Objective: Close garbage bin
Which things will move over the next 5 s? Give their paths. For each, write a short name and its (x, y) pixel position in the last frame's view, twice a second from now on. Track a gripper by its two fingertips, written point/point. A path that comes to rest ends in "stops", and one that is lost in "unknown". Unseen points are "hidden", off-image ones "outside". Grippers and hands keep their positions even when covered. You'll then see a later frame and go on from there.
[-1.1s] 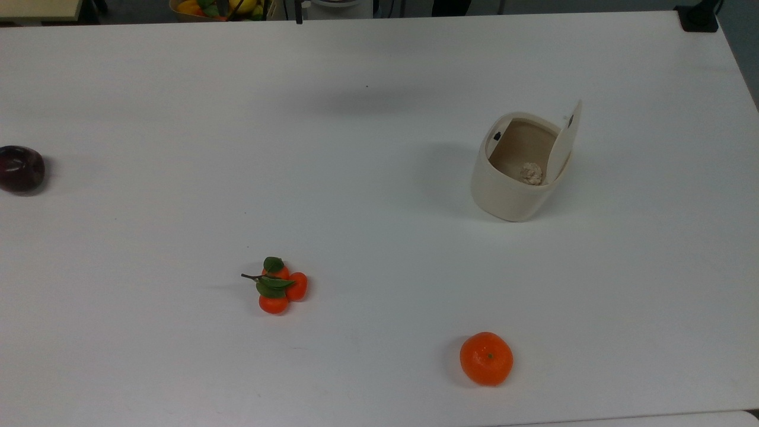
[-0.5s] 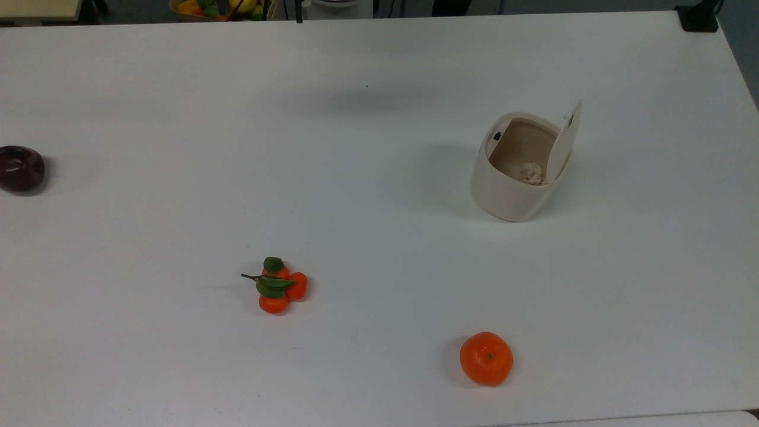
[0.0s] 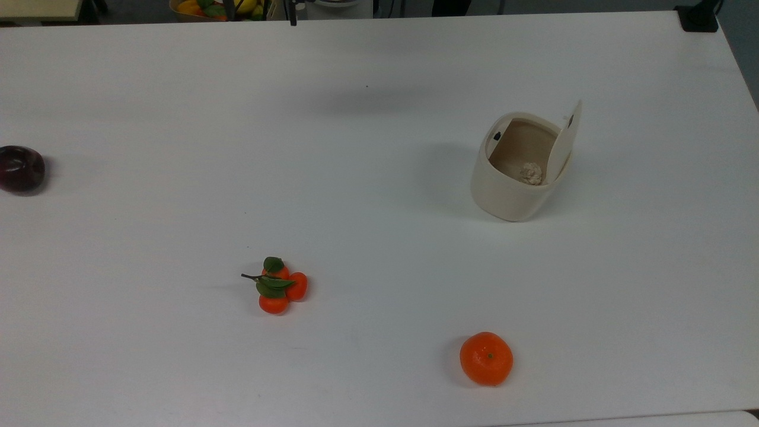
beige garbage bin lid: (563, 144) (563, 144) (563, 144) (563, 144) (563, 144) (563, 144) (564, 144) (561, 145) (550, 146) (535, 148) (527, 149)
gripper: (235, 15)/(290, 20) (262, 22)/(262, 22) (262, 22)/(263, 22) (311, 41)/(312, 41) (437, 74)/(438, 74) (540, 107)/(541, 107) (596, 116)/(596, 115) (590, 124)/(590, 124) (560, 125)/(560, 124) (528, 132)/(529, 132) (513, 141)/(514, 140)

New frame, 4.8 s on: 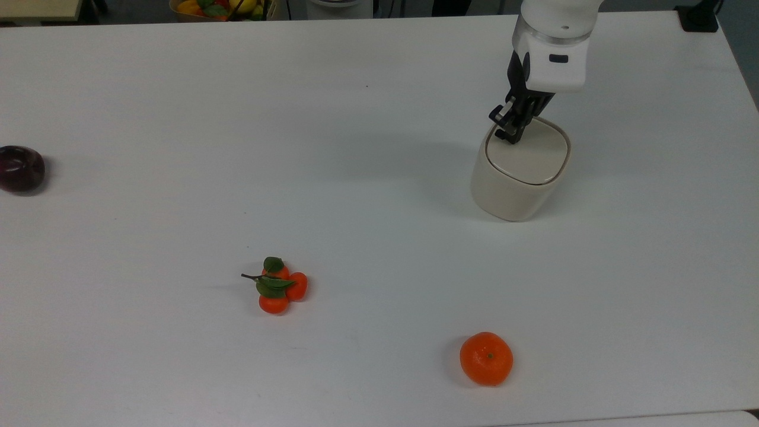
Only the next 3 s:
gripper: (514, 140)/(514, 140) (513, 142)/(513, 141) (513, 142)/(513, 141) (500, 140)/(500, 140) (416, 100)/(417, 100) (303, 35)/(304, 35) (266, 25)/(287, 26)

